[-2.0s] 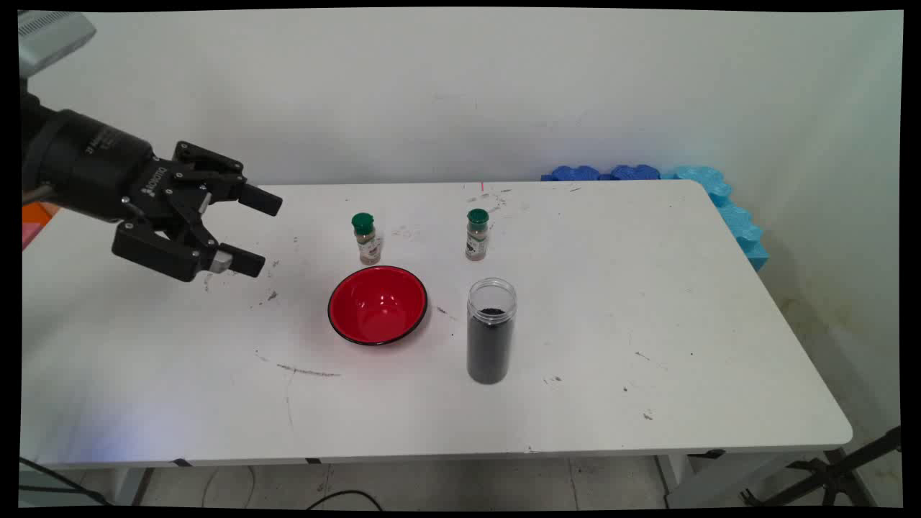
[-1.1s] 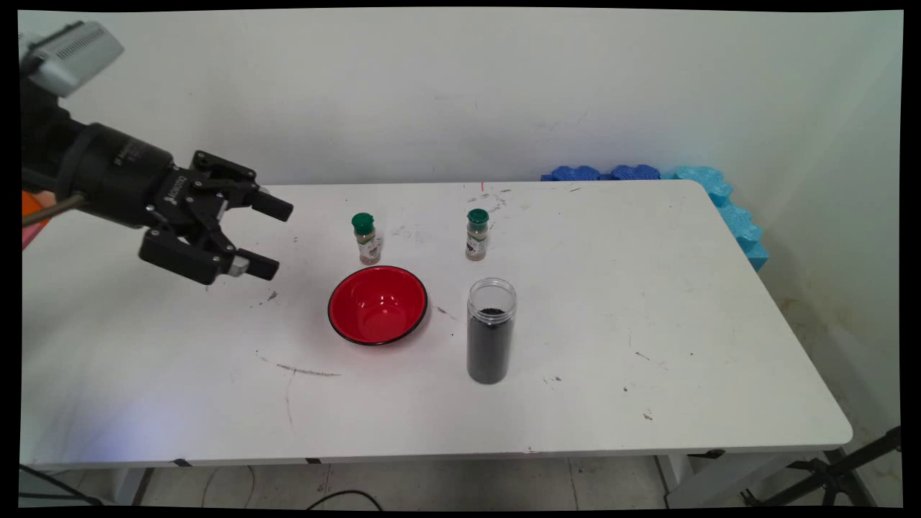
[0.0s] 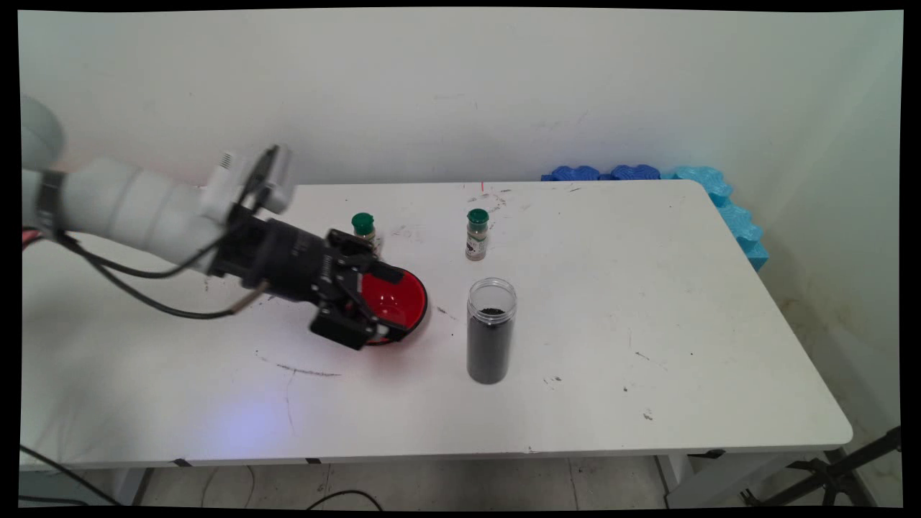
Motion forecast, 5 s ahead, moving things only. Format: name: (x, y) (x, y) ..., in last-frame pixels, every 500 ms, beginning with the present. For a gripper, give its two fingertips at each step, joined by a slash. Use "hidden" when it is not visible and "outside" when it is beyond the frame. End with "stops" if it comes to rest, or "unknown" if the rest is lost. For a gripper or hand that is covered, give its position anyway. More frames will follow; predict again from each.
clear jar of dark grains: (489, 332) (489, 332) (489, 332) (490, 332) (493, 332) (486, 326) (445, 305) (380, 288) (326, 284) (317, 302) (310, 322)
black robot gripper: (401, 276)/(406, 334) (440, 285)/(448, 340) (466, 292)/(475, 345) (484, 297)/(493, 345) (497, 302)/(505, 341) (494, 297)/(500, 333) (454, 275)/(457, 311) (391, 256)/(391, 292) (339, 253)/(335, 288) (334, 271)/(330, 302) (331, 290)/(327, 316)

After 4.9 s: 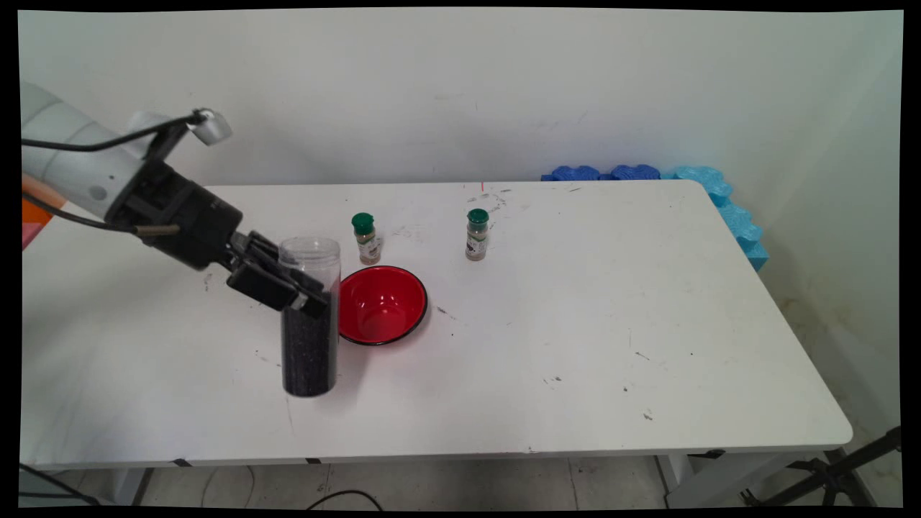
clear jar of dark grains: (309, 318) (318, 347) (338, 353) (350, 347) (361, 342) (375, 334) (393, 322) (402, 313) (411, 304) (416, 297) (421, 290)
black robot gripper: (330, 286)/(325, 314) (338, 316)/(337, 332) (351, 329)/(358, 331) (351, 328)/(370, 320) (355, 329)/(379, 308) (361, 327)/(388, 295) (369, 323)/(400, 280) (377, 320)/(407, 276) (383, 315)/(412, 269) (388, 310)/(416, 263) (393, 306)/(419, 257)

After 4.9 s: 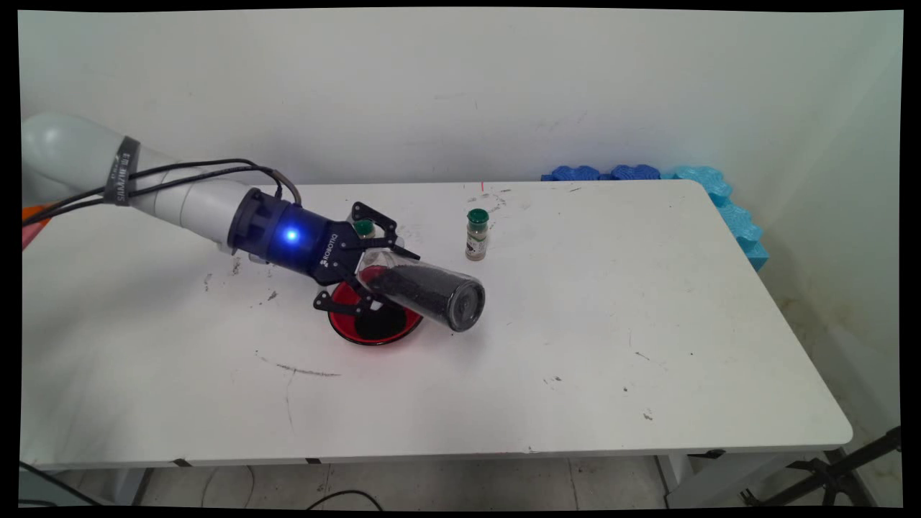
clear jar of dark grains: (420, 291) (423, 285) (422, 288) (416, 294) (407, 300) (394, 292) (391, 271) (398, 247) (412, 223) (425, 225) (438, 235)
black robot gripper: (393, 307)/(419, 258) (396, 304)/(422, 253) (393, 305)/(420, 255) (389, 305)/(416, 258) (384, 304)/(410, 260) (378, 288)/(402, 257) (385, 260)/(401, 240) (398, 231)/(408, 220) (418, 201)/(423, 206) (432, 200)/(437, 216) (444, 209)/(450, 234)

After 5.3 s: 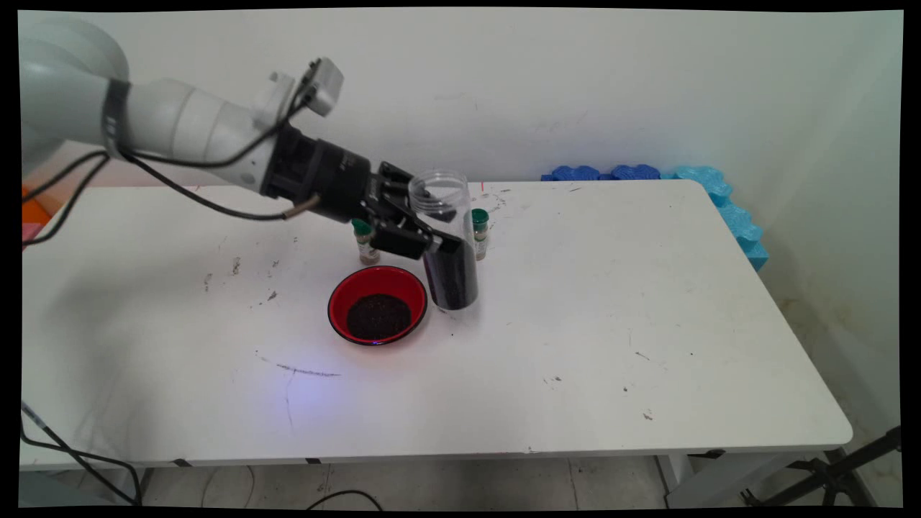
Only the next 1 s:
clear jar of dark grains: (446, 242) (469, 275) (483, 297)
black robot gripper: (452, 216)/(459, 246) (473, 249)/(481, 282) (487, 269)/(495, 304)

